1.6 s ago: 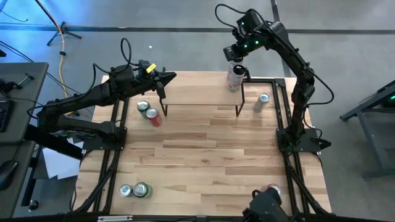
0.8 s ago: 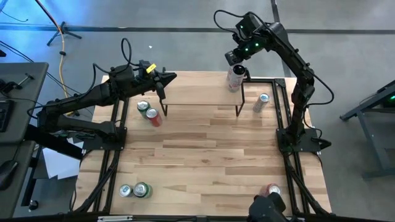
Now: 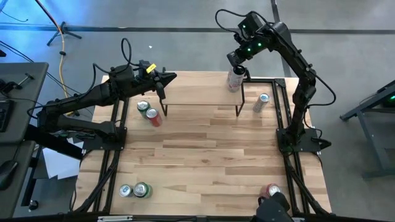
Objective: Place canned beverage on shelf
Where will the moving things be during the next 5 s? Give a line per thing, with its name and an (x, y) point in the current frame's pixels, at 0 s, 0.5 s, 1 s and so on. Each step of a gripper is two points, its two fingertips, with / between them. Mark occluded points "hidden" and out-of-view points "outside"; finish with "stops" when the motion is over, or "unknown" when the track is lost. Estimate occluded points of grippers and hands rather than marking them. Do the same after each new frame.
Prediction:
robot's left gripper: (175, 74)/(175, 74) (163, 74)/(163, 74) (154, 82)/(154, 82) (162, 89)/(162, 89) (180, 91)/(180, 91) (179, 91)/(179, 91) (177, 92)/(177, 92) (174, 91)/(174, 91) stops
robot's right gripper: (235, 60)/(235, 60) (228, 50)/(228, 50) (216, 77)/(216, 77) (220, 98)/(220, 98) (229, 97)/(229, 97) (230, 89)/(230, 89) (241, 90)/(250, 82) (263, 85)/(277, 80) (262, 90)/(275, 86) (258, 96)/(271, 95) (259, 101)/(271, 99)

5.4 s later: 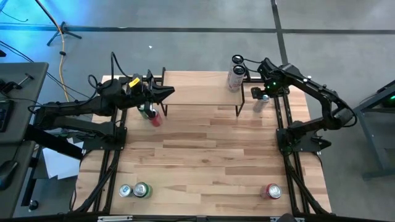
slim blue and silver can: (261, 103) (265, 104) (262, 107) (248, 119) (228, 115) (215, 99) (209, 98) (209, 98) (208, 99) stops
robot's left gripper: (174, 89)/(174, 89) (174, 89)/(174, 89) (174, 89)/(174, 89) (174, 89)/(174, 89) (174, 95)/(174, 95) (175, 102)/(175, 102) (182, 100)/(182, 102) (191, 89)/(194, 103) (203, 93)/(205, 108) (207, 93)/(208, 109) (208, 99)/(209, 107)
robot's right gripper: (259, 99)/(269, 98) (262, 102)/(271, 100) (265, 104)/(273, 102) (253, 117)/(258, 112) (235, 114)/(238, 106) (219, 98)/(224, 90) (212, 98)/(217, 90) (212, 99)/(217, 91) (212, 99)/(217, 91) (212, 101)/(216, 92) (211, 103)/(215, 94)

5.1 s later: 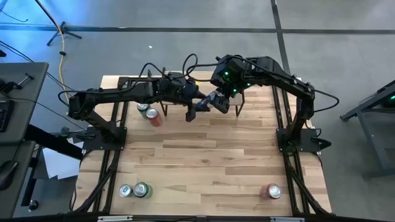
slim blue and silver can: (207, 102) (199, 91) (195, 86) (188, 84) (181, 85) (182, 86) (183, 87) (184, 87) (190, 91) (191, 91) (189, 87)
robot's left gripper: (208, 99)/(209, 106) (196, 88)/(198, 94) (195, 83)/(198, 87) (184, 85)/(189, 88) (178, 85)/(184, 87) (180, 86)/(187, 90) (180, 87)/(187, 91) (181, 87)/(189, 92) (181, 88)/(190, 94) (184, 91)/(193, 99) (184, 94)/(190, 98)
robot's right gripper: (211, 103)/(215, 94) (217, 100)/(223, 87) (233, 95)/(242, 83) (232, 104)/(241, 94) (227, 101)/(235, 91) stops

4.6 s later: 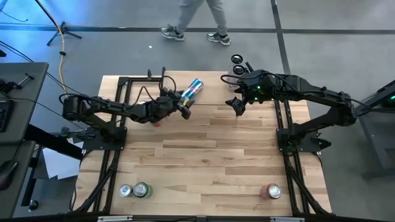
slim blue and silver can: (191, 91) (189, 86) (186, 80) (184, 75) (184, 74) (184, 75) (188, 82) (199, 96) (196, 91) (197, 89) (198, 87)
robot's left gripper: (184, 92)/(193, 100) (186, 95)/(191, 99) (185, 91)/(190, 96) (176, 76)/(180, 81) (176, 78)/(178, 83) (182, 81)/(184, 86) (177, 82)/(183, 91) (156, 78)/(164, 86) stops
robot's right gripper: (226, 102)/(234, 92) (226, 102)/(234, 92) (226, 102)/(234, 92) (211, 92)/(217, 84) (187, 76)/(191, 68) (185, 73)/(188, 66) (188, 71)/(191, 66) (194, 94)/(199, 87) (190, 88)/(198, 83) (191, 88)/(201, 83) (192, 86)/(202, 81)

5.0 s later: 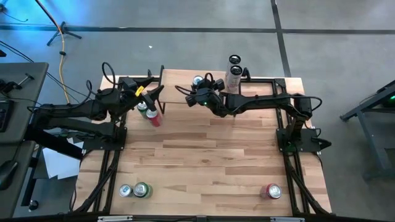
robot's left gripper: (155, 78)/(162, 85) (155, 78)/(162, 85) (155, 78)/(162, 85) (155, 78)/(162, 85) (155, 78)/(162, 85) (157, 79)/(164, 86) (176, 92)/(177, 93) (191, 100)/(191, 100) (191, 99)/(191, 99) (191, 95)/(191, 95) (193, 91)/(193, 91)
robot's right gripper: (192, 86)/(202, 81) (191, 87)/(201, 82) (189, 88)/(201, 82) (189, 91)/(203, 83) (199, 99)/(211, 87) (221, 104)/(231, 91) (233, 100)/(237, 90) (238, 96)/(240, 86) (240, 89)/(240, 88) stops

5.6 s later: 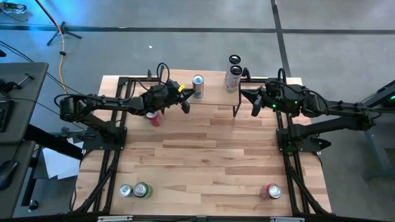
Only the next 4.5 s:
slim blue and silver can: (198, 86) (202, 82) (207, 78) (207, 77) (207, 77) (209, 76) (214, 74) (218, 72) stops
robot's left gripper: (194, 90)/(194, 90) (199, 87)/(199, 87) (205, 84)/(205, 84) (201, 82)/(201, 82) (198, 78)/(198, 78) (203, 78)/(203, 78) (209, 77)/(209, 77) (214, 75)/(214, 75) stops

